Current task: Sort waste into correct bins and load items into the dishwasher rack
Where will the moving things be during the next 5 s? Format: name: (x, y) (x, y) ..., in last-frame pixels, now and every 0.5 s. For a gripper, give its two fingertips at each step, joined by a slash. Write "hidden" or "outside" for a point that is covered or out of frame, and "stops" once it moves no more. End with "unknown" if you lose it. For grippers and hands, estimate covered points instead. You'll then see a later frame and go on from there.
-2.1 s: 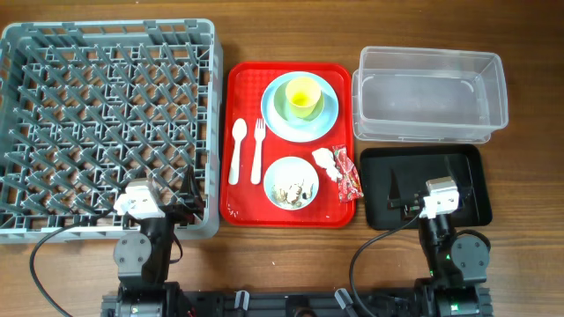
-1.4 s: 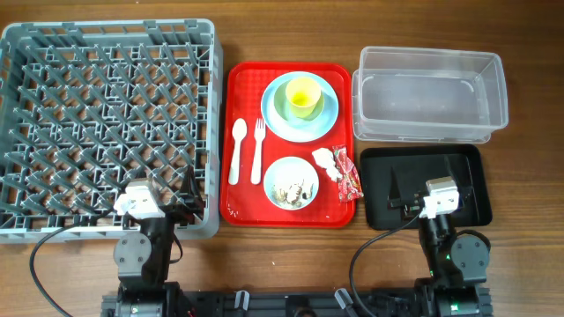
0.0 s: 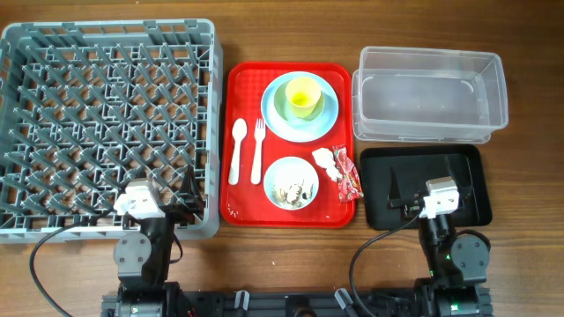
robot's left gripper: (144, 172)/(188, 167) (144, 172)/(188, 167) (145, 170)/(188, 165) (131, 161)/(181, 156) (182, 122)/(209, 117) (237, 142)/(245, 141) (248, 139)/(262, 138) (254, 140)/(264, 139) stops

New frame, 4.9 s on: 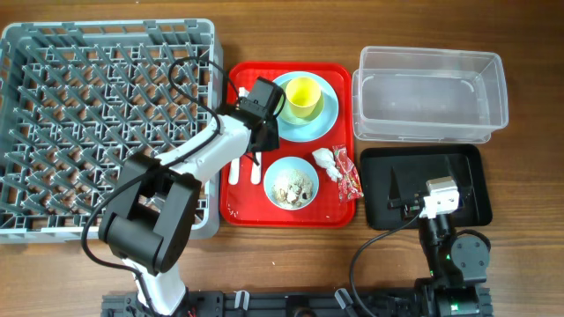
white plastic fork: (258, 151) (258, 151) (259, 148) (256, 134) hidden (170, 124) (176, 113) (192, 126) (199, 131) (205, 136) (205, 136)
robot's left gripper: (255, 141)/(265, 140) (255, 143)/(263, 142) (258, 140)/(259, 140) (233, 105)/(233, 105) (161, 107)/(161, 107) (165, 113)/(165, 113) (177, 109)/(177, 109) (193, 118)/(193, 118) (191, 122)/(203, 120) (203, 114)/(204, 114) (243, 135)/(255, 136)

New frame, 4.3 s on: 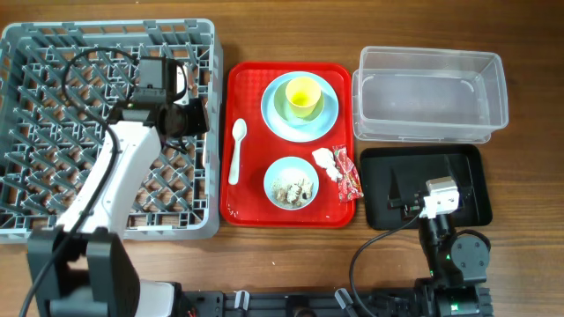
white plastic spoon: (237, 151) (237, 151) (237, 151) (237, 151) (237, 151) (239, 145) (238, 135) (223, 134) (208, 133) (198, 133) (199, 132)
robot's left gripper: (193, 119)/(203, 118) (243, 127)/(246, 127) (240, 143)/(248, 143) (237, 141)/(247, 142) (233, 142)/(243, 142) (239, 144)/(239, 144) (237, 114)/(237, 114) (173, 105)/(174, 105) (192, 118)/(192, 118) (186, 118)/(204, 118) (116, 104)/(159, 80)

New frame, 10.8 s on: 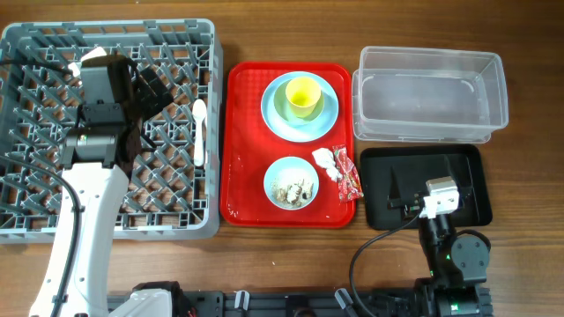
robot's right gripper: (393, 167)/(443, 157) (400, 140)/(455, 125) (346, 129)/(362, 126) (319, 159)/(337, 154) (316, 163)/(329, 159) (316, 163)/(332, 158) (318, 147)/(333, 143) (323, 154)/(337, 149) (316, 153)/(334, 147) (308, 156)/(329, 149) (315, 160)/(321, 158)

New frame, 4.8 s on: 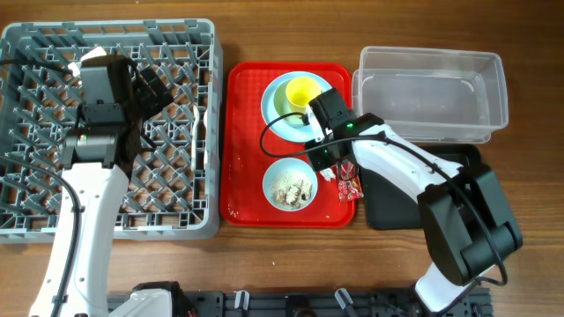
crumpled white napkin: (323, 164) hidden hidden (431, 87) (431, 87) (431, 87) (431, 87) (431, 87) (431, 87) hidden hidden
red snack wrapper: (347, 174) (347, 174) (347, 174) (347, 174) (347, 174) (346, 174) (342, 173) (335, 158) (370, 95) (385, 95) (383, 96)
robot's right gripper: (312, 158)/(323, 154) (341, 85)/(345, 84) (392, 81)/(437, 82) (347, 122)/(369, 119) (335, 167)/(357, 167) (334, 169)/(355, 167) (336, 174)/(350, 172) (336, 156)/(337, 156) (383, 89)/(383, 89) (382, 84)/(413, 87) (373, 87)/(417, 86)

